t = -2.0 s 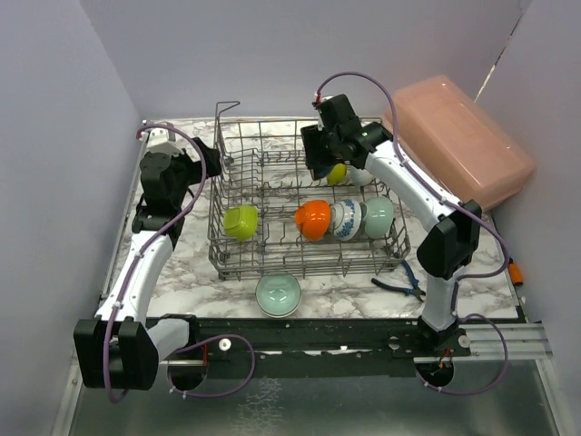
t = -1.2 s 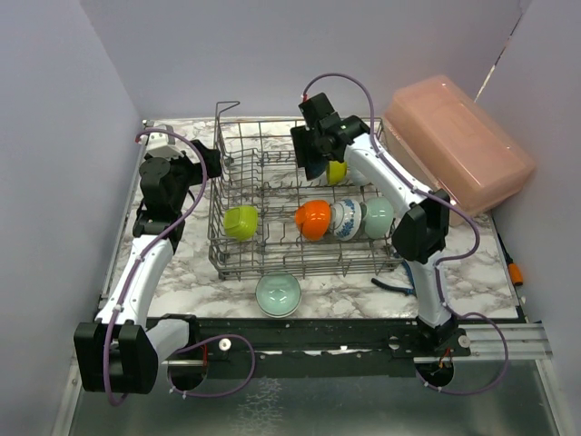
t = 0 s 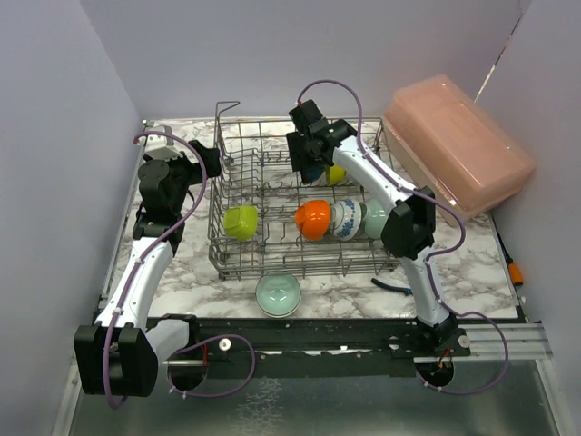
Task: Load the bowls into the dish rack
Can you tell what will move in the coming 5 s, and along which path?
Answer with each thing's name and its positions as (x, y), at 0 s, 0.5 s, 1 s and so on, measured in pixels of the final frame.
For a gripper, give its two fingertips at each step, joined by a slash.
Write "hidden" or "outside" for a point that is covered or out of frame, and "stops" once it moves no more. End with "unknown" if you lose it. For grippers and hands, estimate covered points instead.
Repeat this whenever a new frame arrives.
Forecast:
robot's right gripper: (300, 168)/(322, 163) (299, 171)/(322, 165) (300, 176)/(322, 171) (300, 176)/(322, 172) (298, 172)/(325, 167) (300, 164)/(327, 159) (310, 157)/(337, 154) (322, 160)/(339, 158) (330, 162)/(346, 159) (331, 152)/(348, 148) (331, 155)/(344, 151)

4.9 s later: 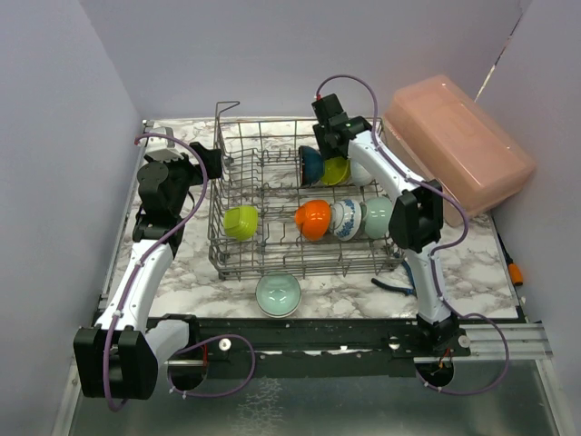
robot's left gripper: (188, 154)/(218, 149) (188, 154)/(218, 149) (188, 154)/(218, 149) (188, 154)/(218, 149) (193, 152)/(224, 150) (286, 168)/(311, 183) (320, 277)/(336, 299) (293, 299)/(305, 308) (283, 297)/(295, 305) (290, 297)/(302, 305) (296, 304)/(298, 305)
robot's right gripper: (329, 155)/(344, 150) (331, 154)/(341, 152) (321, 153)/(328, 151) (319, 156)/(328, 154) (328, 158)/(341, 156) (348, 181)/(360, 181) (351, 183)/(363, 183) stops

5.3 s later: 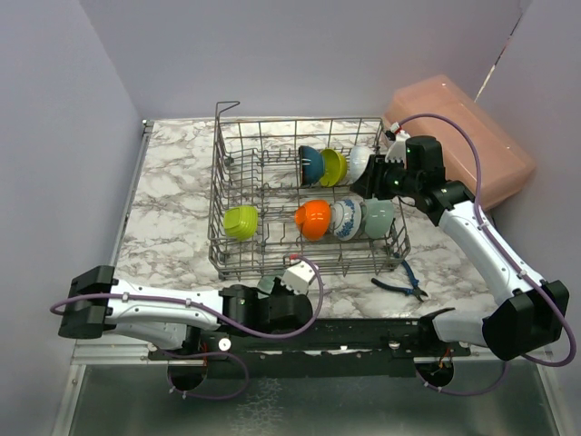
pale green bowl: (278, 294) (287, 302) (303, 312) (304, 307) (305, 303) (307, 299) (308, 302) (307, 303) (308, 302) hidden (330, 294)
robot's left gripper: (297, 303)/(298, 303) (300, 305)/(300, 305) (308, 306)/(315, 311) (304, 304)/(325, 319) (322, 314)/(328, 318) (327, 312)/(327, 312) (323, 306)/(323, 306) (315, 303)/(322, 307) (318, 302)/(335, 312) (327, 309)/(327, 310) (336, 310)/(336, 310)

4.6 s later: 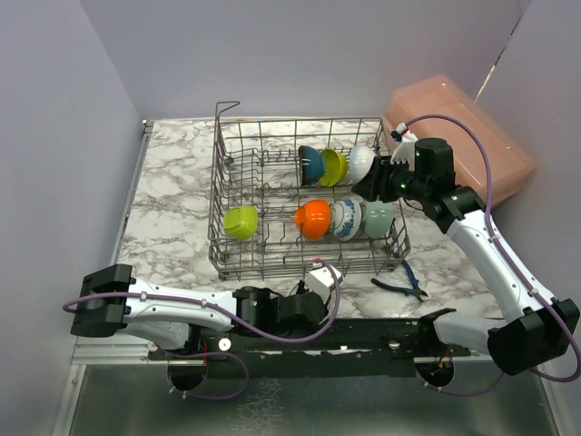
pale green bowl: hidden (330, 294) (348, 254) (317, 181) (299, 166) (301, 172) (302, 177) (302, 178) (308, 176) (316, 176) (317, 172)
robot's left gripper: (326, 310)/(327, 311) (342, 311)/(342, 311) (363, 275)/(363, 275) (329, 175)/(329, 175) (308, 180)/(308, 180) (315, 191)/(315, 191) (316, 198)/(316, 198) (315, 199)/(315, 200) (306, 179)/(323, 213) (260, 141)/(289, 163) (203, 134)/(238, 138)
robot's right gripper: (353, 188)/(365, 187) (355, 186)/(367, 184) (365, 177)/(379, 175) (363, 178)/(378, 176) (340, 181)/(359, 178) (324, 178)/(335, 178) (307, 184)/(320, 186) (304, 185)/(313, 186) (309, 178)/(322, 179) (319, 185)/(335, 185) (320, 178)/(337, 177)

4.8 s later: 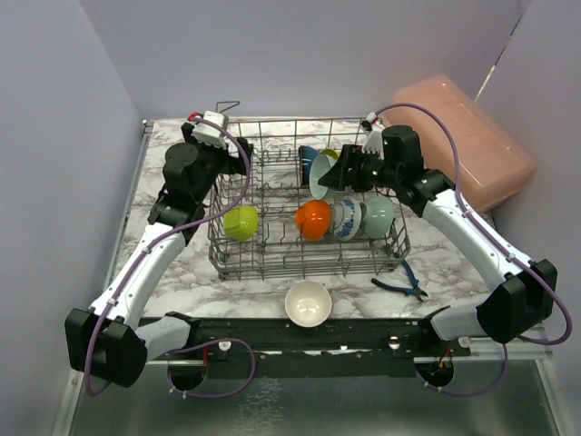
white bowl: (362, 164) (362, 166) (361, 168) hidden hidden hidden (362, 163) (362, 163) (359, 168) (353, 179) (350, 184)
pale green bowl: (322, 176) (307, 162) (293, 150) (285, 154) (284, 159) (284, 163) (284, 167) (287, 168) stops
robot's left gripper: (217, 134)/(251, 143) (189, 135)/(223, 133) (173, 139)/(207, 132) (172, 139)/(206, 132) (172, 138)/(206, 131) (173, 137)/(207, 130) (174, 137)/(208, 131) stops
robot's right gripper: (321, 182)/(337, 181) (312, 167)/(329, 165) (284, 155)/(303, 151) (271, 158)/(292, 154) (276, 162)/(297, 158) (275, 165)/(296, 161) (273, 169)/(294, 165) (280, 171)/(301, 167) stops

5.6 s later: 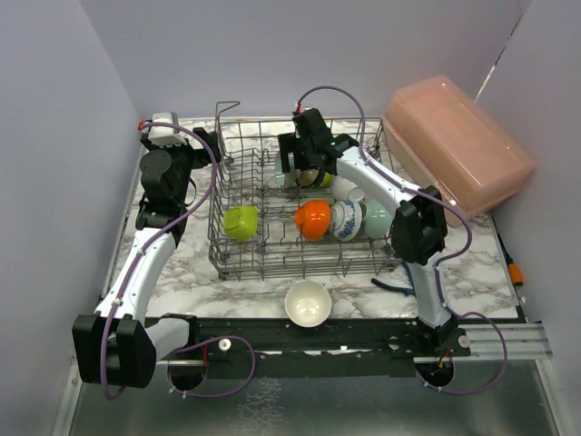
robot's left gripper: (180, 135)/(214, 131) (180, 134)/(214, 131) (182, 134)/(216, 131) (223, 130)/(251, 136) (316, 146)/(340, 163) (358, 163)/(377, 185) (347, 168)/(362, 193) (351, 168)/(360, 185) (349, 165)/(363, 191) (349, 167)/(361, 190) (351, 167)/(366, 193)
robot's right gripper: (284, 167)/(310, 162) (282, 165)/(309, 159) (314, 149)/(340, 148) (346, 176)/(368, 180) (372, 178)/(394, 184) (383, 200)/(405, 208) (389, 198)/(412, 207) (388, 191)/(411, 199) stops

